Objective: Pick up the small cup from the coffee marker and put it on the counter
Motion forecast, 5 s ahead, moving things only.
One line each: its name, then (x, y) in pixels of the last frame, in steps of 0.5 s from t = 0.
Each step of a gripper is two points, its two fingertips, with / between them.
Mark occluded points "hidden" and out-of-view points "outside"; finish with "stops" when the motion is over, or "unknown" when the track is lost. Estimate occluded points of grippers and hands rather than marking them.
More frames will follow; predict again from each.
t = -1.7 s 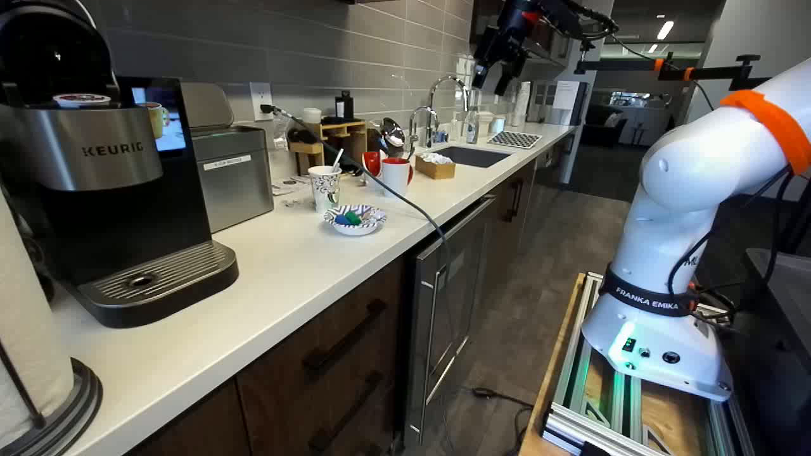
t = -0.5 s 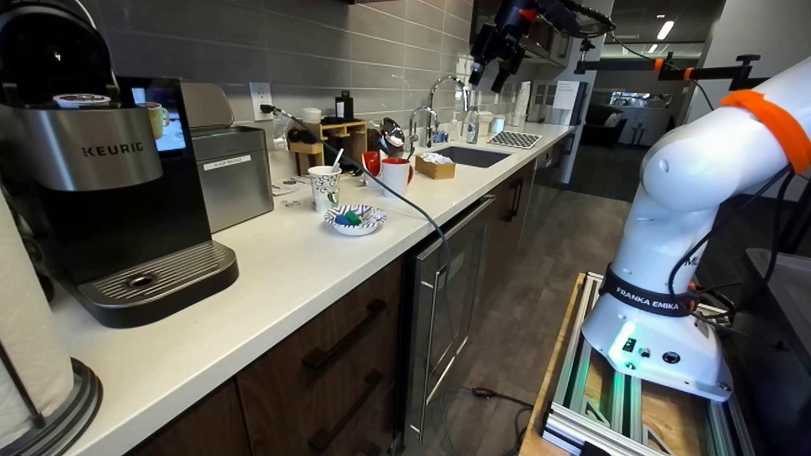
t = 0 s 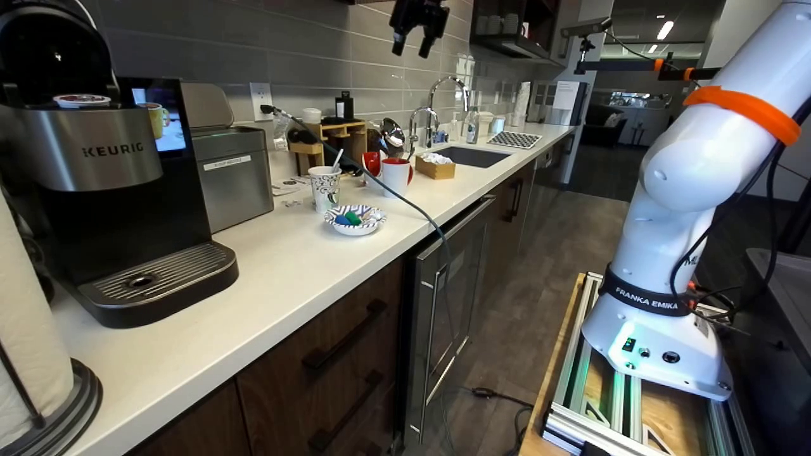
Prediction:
gripper: (424, 57)/(400, 56) (348, 26)/(324, 22) (347, 26)/(323, 22) (286, 34)/(249, 23) (209, 48)/(155, 31) (187, 43)/(134, 27) (185, 57)/(106, 34) (190, 58)/(107, 40) (209, 70)/(141, 63) (182, 59)/(115, 56) (172, 65)/(99, 59)

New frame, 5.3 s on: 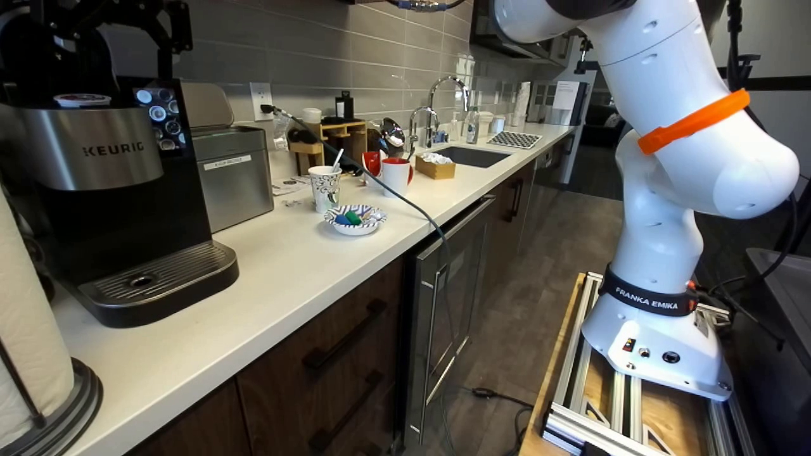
small white coffee pod cup: (84, 114) (84, 114) (84, 114) (84, 114) (86, 114) (89, 114) (89, 111) (80, 97) (18, 48) (6, 33) (91, 63)
gripper: (164, 78)/(87, 74) (121, 64)/(23, 59) (121, 63)/(24, 58) (131, 77)/(43, 77) (135, 91)/(53, 95) (128, 97)/(60, 100) (110, 95)/(60, 97) (100, 82)/(52, 83) (48, 29)/outside (22, 2)/outside (141, 48)/(61, 38)

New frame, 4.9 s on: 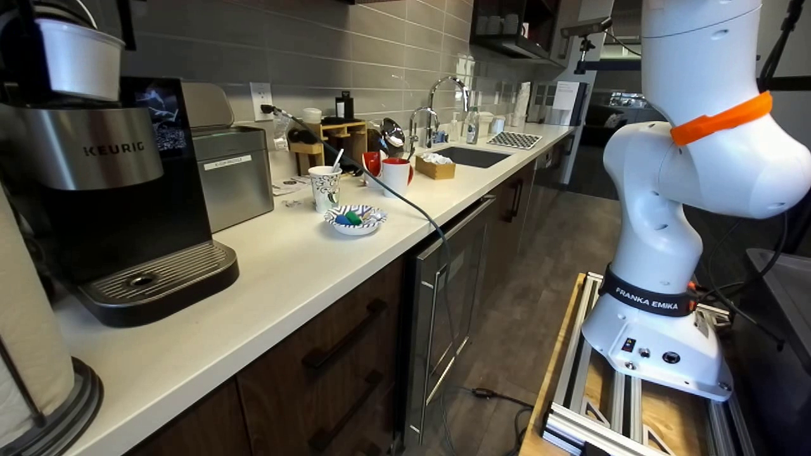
small white coffee pod cup: (82, 61) (148, 74) (162, 81) (237, 103) (382, 145) (426, 148) (425, 146) (407, 133) (355, 117) (307, 125) (293, 142)
gripper: (127, 44)/(45, 33) (191, 64)/(120, 53) (193, 67)/(122, 57) (251, 85)/(196, 76) (411, 136)/(381, 144) (432, 136)/(405, 144) (429, 134)/(404, 143) (412, 113)/(394, 126) (360, 98)/(343, 105) (308, 114)/(292, 118) (302, 125)/(287, 129)

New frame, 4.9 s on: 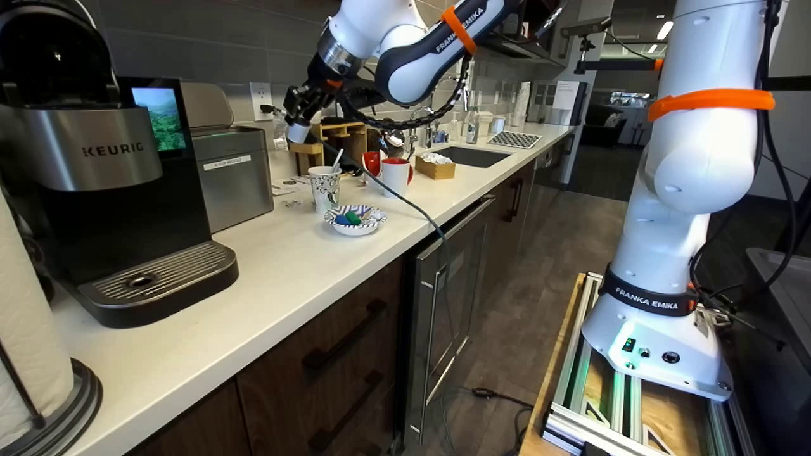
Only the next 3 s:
small white coffee pod cup: (298, 132) (283, 170) (286, 193) (282, 194) (278, 199) (280, 214) (283, 219)
gripper: (304, 118)/(289, 122) (286, 158)/(271, 163) (290, 182)/(276, 188) (287, 176)/(272, 183) (283, 186)/(266, 193) (286, 203)/(268, 210) (292, 200)/(263, 210)

